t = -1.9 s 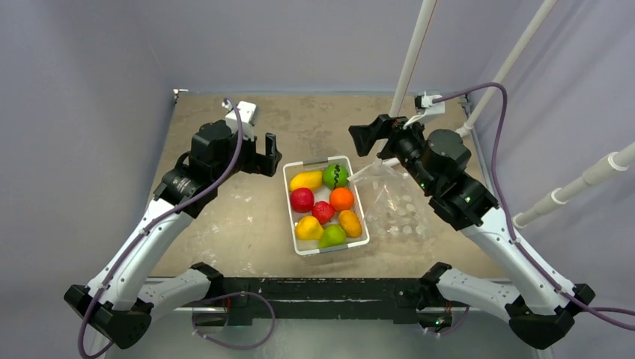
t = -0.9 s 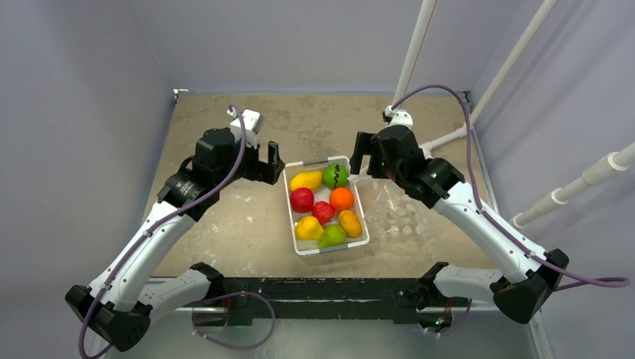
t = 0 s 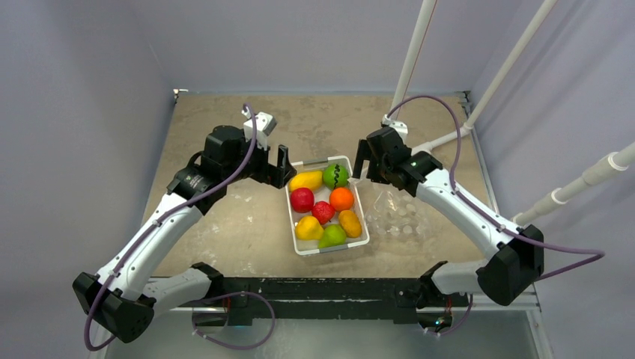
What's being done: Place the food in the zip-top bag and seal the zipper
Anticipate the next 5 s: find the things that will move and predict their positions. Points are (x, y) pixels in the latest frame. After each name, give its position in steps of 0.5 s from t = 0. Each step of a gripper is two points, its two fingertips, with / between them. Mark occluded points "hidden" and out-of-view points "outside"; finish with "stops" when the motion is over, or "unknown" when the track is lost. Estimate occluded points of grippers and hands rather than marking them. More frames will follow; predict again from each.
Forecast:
clear polka-dot zip-top bag: (392, 204) (393, 204) (394, 203) (392, 199) (384, 188) (370, 167) (356, 149) (349, 138) (345, 134) (337, 140) (335, 142)
robot's left gripper: (270, 159)/(295, 171) (270, 163)/(295, 176) (270, 167)/(295, 181) (269, 169)/(294, 182) (263, 157)/(292, 165) (249, 143)/(282, 147) (242, 135)/(271, 133) (249, 131)/(272, 126) (270, 128)/(285, 122) (285, 134)/(296, 127) (296, 143)/(307, 137)
robot's right gripper: (357, 170)/(386, 175) (358, 177)/(383, 180) (371, 180)/(372, 180) (373, 177)/(373, 177) (373, 160)/(373, 160) (361, 140)/(361, 140) (346, 129)/(346, 129) (346, 139)/(346, 139) (343, 148)/(343, 148) (332, 157)/(332, 157) (327, 158)/(327, 158)

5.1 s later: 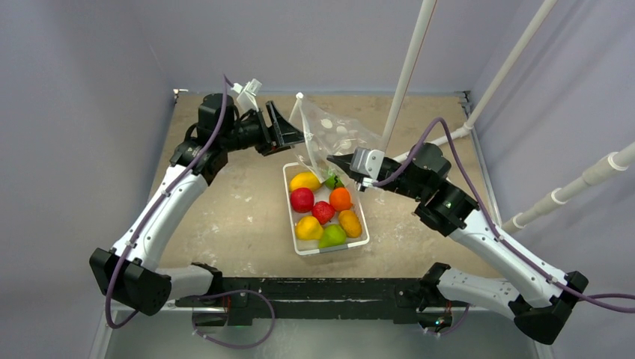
clear polka-dot zip-top bag: (334, 142) (331, 142) (326, 144) (303, 145) (278, 138) (261, 140) (251, 144) (237, 152) (232, 160) (237, 166) (241, 173)
robot's left gripper: (296, 143)/(306, 137) (296, 143)/(302, 140) (298, 142)/(298, 142) (286, 131)/(286, 131) (264, 125)/(264, 125) (248, 130)/(248, 130) (243, 130)/(243, 130) (239, 133)/(239, 133) (241, 140)/(241, 140) (238, 145)/(238, 145) (236, 150)/(236, 150)
robot's right gripper: (327, 158)/(327, 158) (326, 156)/(326, 156) (322, 159)/(324, 154) (316, 160)/(327, 137) (294, 132)/(311, 103) (269, 113)/(287, 96) (249, 123)/(266, 111) (251, 131)/(257, 127) (271, 135)/(271, 135) (274, 140)/(274, 140) (271, 137)/(281, 131)

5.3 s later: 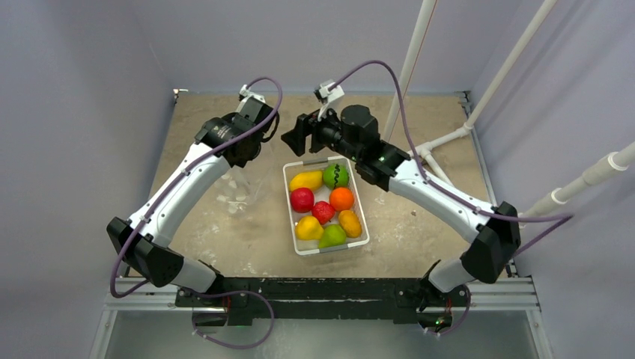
clear polka-dot zip-top bag: (244, 178) (244, 182) (242, 188) (241, 193) (242, 196) (243, 197) (243, 197) (243, 197) (243, 197) (246, 197) (249, 196)
red apple: (302, 199) (302, 199) (302, 199) (302, 199) (302, 199) (302, 199) (303, 200) (304, 198) (300, 189) (292, 182) (285, 179)
robot's left gripper: (230, 149)/(230, 149) (230, 152)/(230, 152) (235, 167)/(235, 167) (240, 173)/(240, 173) (245, 175)/(245, 175) (246, 177)/(246, 177) (246, 178)/(246, 178) (246, 178)/(246, 178) (247, 178)/(247, 178) (251, 176)/(251, 176) (256, 176)/(256, 176)
robot's right gripper: (283, 135)/(301, 125) (304, 151)/(326, 139) (312, 175)/(332, 163) (303, 195)/(323, 186) (300, 199)/(322, 192) (295, 196)/(316, 189) (293, 199)/(312, 192) (294, 199)/(310, 193) (292, 185)/(308, 179) (287, 173)/(303, 165) (275, 179)/(289, 169)

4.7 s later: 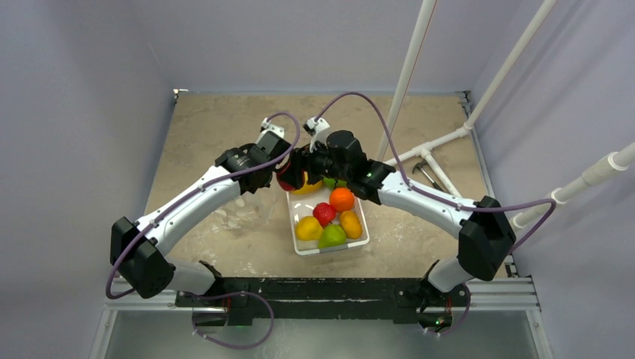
red apple: (289, 178) (282, 180) (281, 184) (250, 203) (247, 202) (244, 203) (245, 204) stops
small green striped watermelon: (335, 177) (335, 177) (335, 177) (335, 177) (335, 177) (335, 177) (335, 177) (335, 177) (335, 178) (331, 171) (320, 155)
robot's right gripper: (281, 177)/(296, 168) (272, 179)/(286, 169) (270, 181)/(285, 171) (271, 174)/(291, 161) (293, 170)/(317, 160) (321, 164)/(345, 159) (322, 173)/(345, 167) (322, 174)/(345, 168) (327, 173)/(342, 169) (325, 163)/(342, 159) (314, 151)/(331, 146)

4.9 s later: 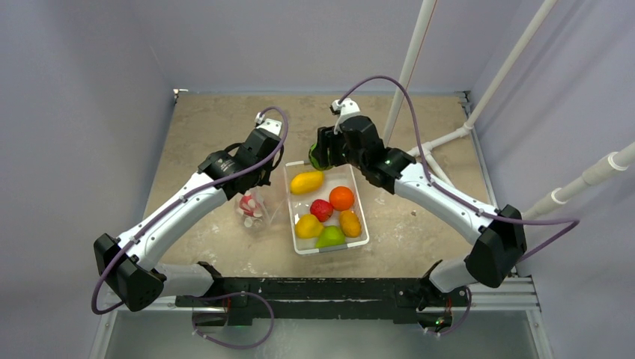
small green striped watermelon: (321, 156) (310, 153) (295, 161) (286, 173) (284, 178) (269, 203) stops
robot's right gripper: (315, 151)/(332, 146) (306, 147)/(321, 140) (291, 160)/(303, 150) (278, 173)/(289, 162) (276, 178)/(289, 167) (274, 176)/(296, 162) (288, 163)/(312, 151) (314, 171)/(340, 165) (322, 180)/(344, 177) (325, 186)/(348, 185) (328, 194)/(352, 193)

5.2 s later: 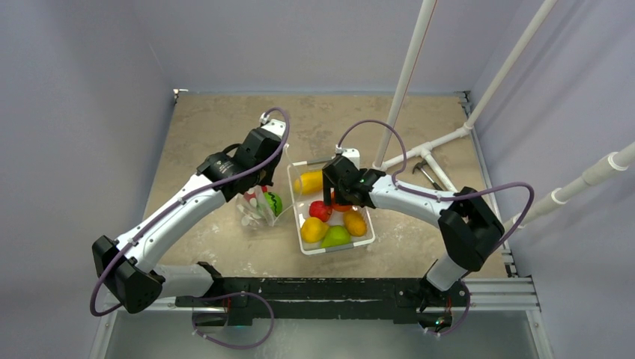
small green striped watermelon: (270, 204) (269, 205) (268, 205) (268, 205) (268, 206) (267, 207) (262, 208) (256, 210) stops
round orange: (341, 199) (341, 199) (340, 190) (329, 171) (309, 160) (292, 162) (286, 180) (280, 199) (278, 204) stops
robot's right gripper: (330, 198)/(354, 197) (331, 199)/(351, 197) (330, 193)/(351, 191) (321, 170)/(342, 168) (301, 157)/(319, 149) (281, 173)/(297, 162) (274, 178)/(294, 165) (274, 173)/(297, 160) (291, 167)/(317, 156) (309, 181)/(335, 174) (316, 199)/(339, 194)

